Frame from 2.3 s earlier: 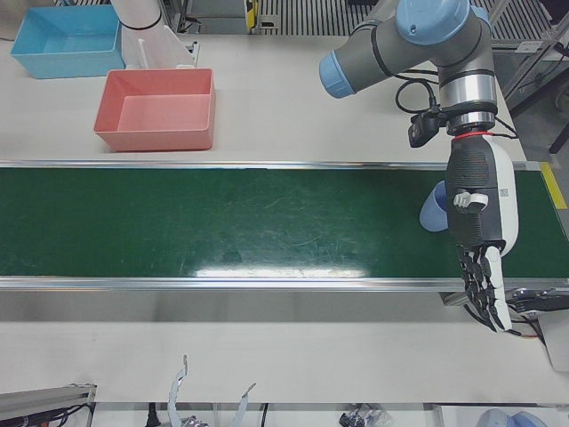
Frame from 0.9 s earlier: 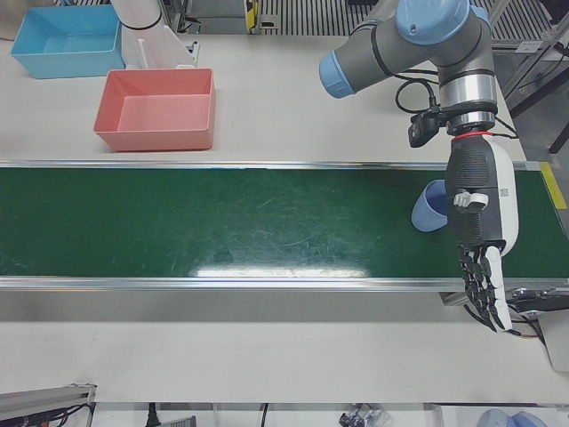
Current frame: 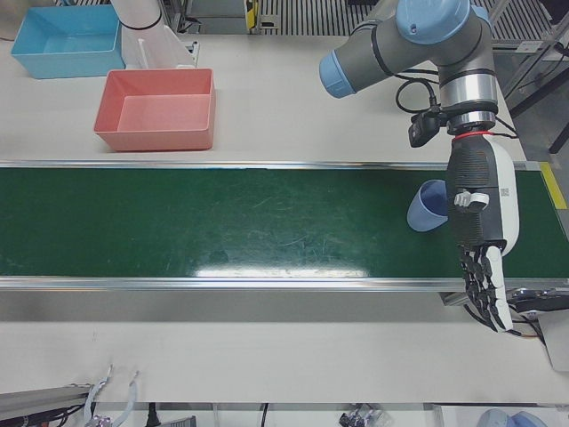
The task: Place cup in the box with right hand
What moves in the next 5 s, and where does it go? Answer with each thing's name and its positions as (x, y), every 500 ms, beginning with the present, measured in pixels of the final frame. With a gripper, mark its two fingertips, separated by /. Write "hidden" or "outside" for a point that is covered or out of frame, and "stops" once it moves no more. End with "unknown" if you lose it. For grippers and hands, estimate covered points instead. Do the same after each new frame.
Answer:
blue plastic cup: (433, 206) (430, 206) (427, 206) (424, 206) (421, 206) (418, 206) (415, 206) (413, 206) (410, 205) (407, 205) (404, 205)
light blue two-pronged gripper: (112, 366)/(138, 372) (109, 360)/(164, 374) (108, 358)/(173, 375) stops

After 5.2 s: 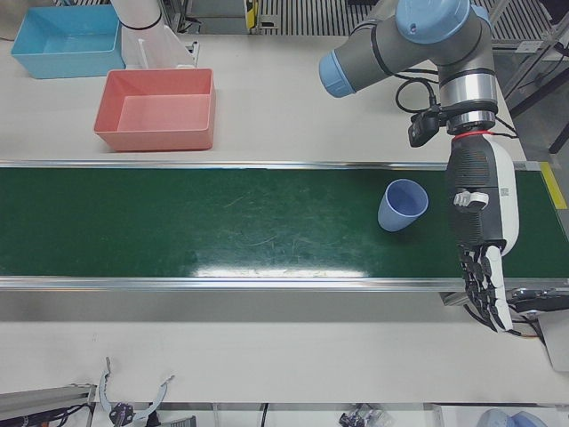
blue plastic cup: (403, 205) (399, 205) (396, 205) (393, 205) (391, 205) (388, 205) (385, 205) (382, 205) (379, 205) (376, 205) (373, 205)

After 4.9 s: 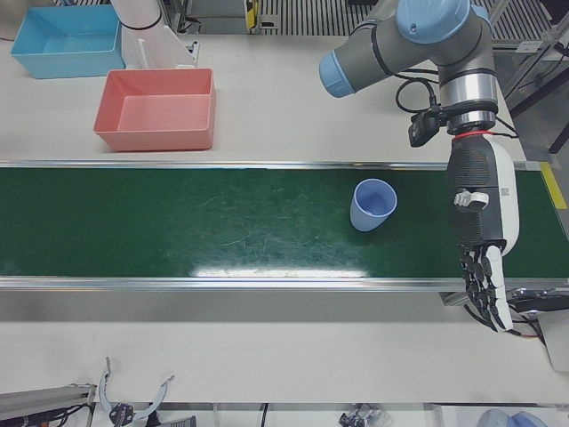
blue plastic cup: (373, 205) (370, 205) (366, 205) (364, 205) (361, 205) (358, 205) (354, 205) (351, 205) (348, 205) (345, 205) (343, 205)

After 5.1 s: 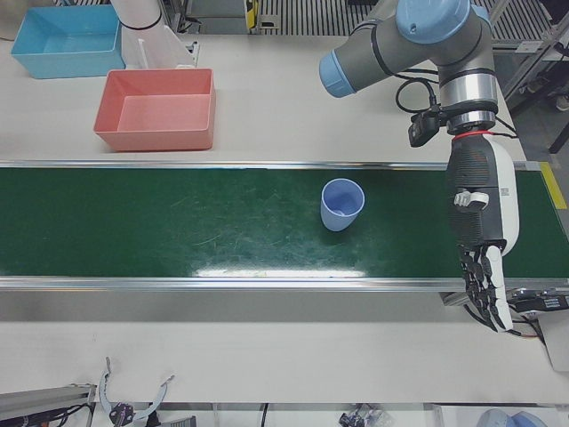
blue plastic cup: (342, 205) (338, 205) (335, 205) (333, 205) (329, 205) (326, 205) (323, 204) (320, 204) (317, 204) (313, 204) (309, 204)

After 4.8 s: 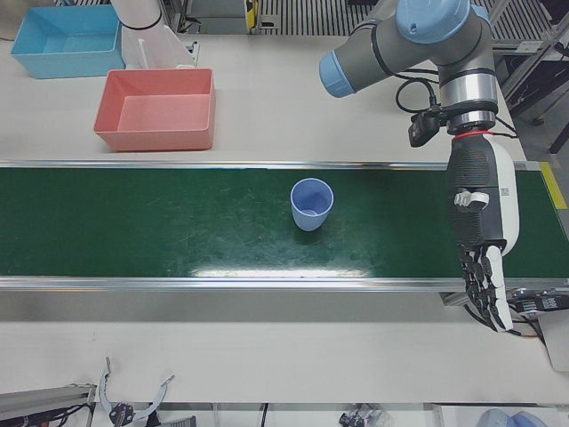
blue plastic cup: (311, 204) (307, 204) (304, 204) (301, 204) (297, 204) (294, 204) (291, 204) (288, 204) (285, 204) (282, 204) (278, 204)

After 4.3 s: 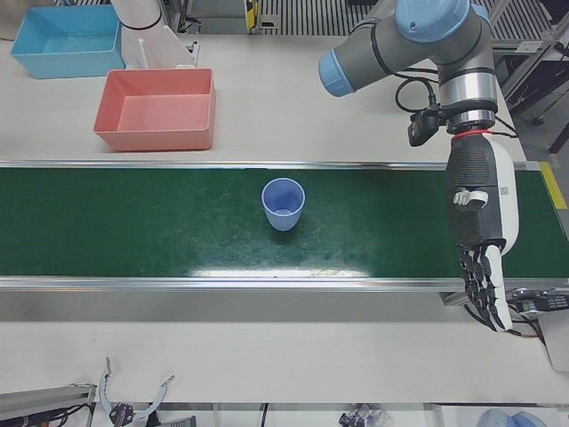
blue plastic cup: (283, 204) (279, 204) (276, 204) (273, 204) (270, 204) (266, 204) (263, 204) (259, 204) (256, 204) (253, 204) (248, 204)

